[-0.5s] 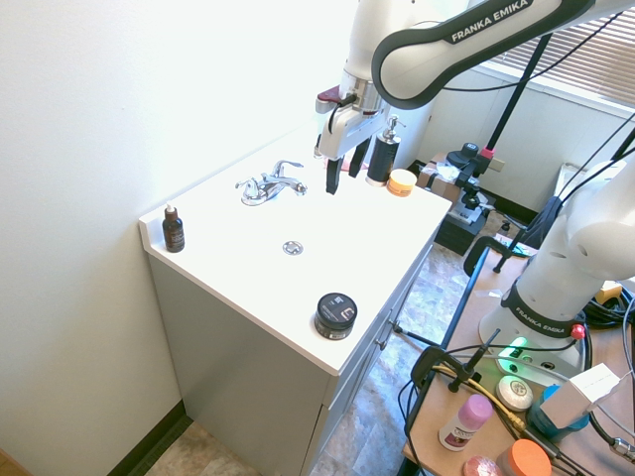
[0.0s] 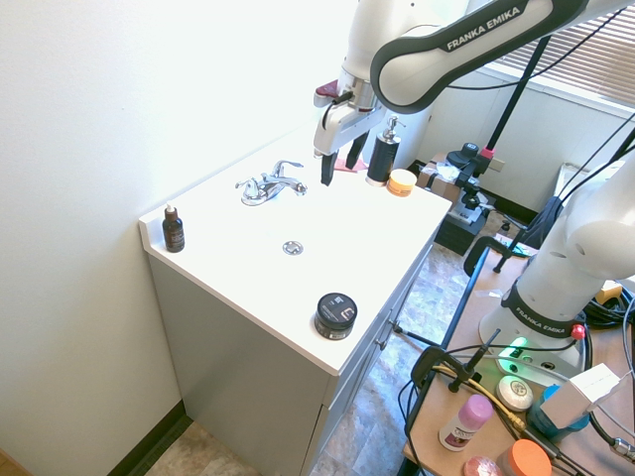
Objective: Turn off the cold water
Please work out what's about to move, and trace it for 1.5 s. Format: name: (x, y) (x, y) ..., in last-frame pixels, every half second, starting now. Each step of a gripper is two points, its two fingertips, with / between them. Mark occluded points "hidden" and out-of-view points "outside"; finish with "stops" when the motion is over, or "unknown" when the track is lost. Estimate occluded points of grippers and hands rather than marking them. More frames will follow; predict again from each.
robot gripper: (325, 183)/(349, 168) (293, 167)/(320, 155) (292, 170)/(319, 156) (303, 170)/(329, 157)

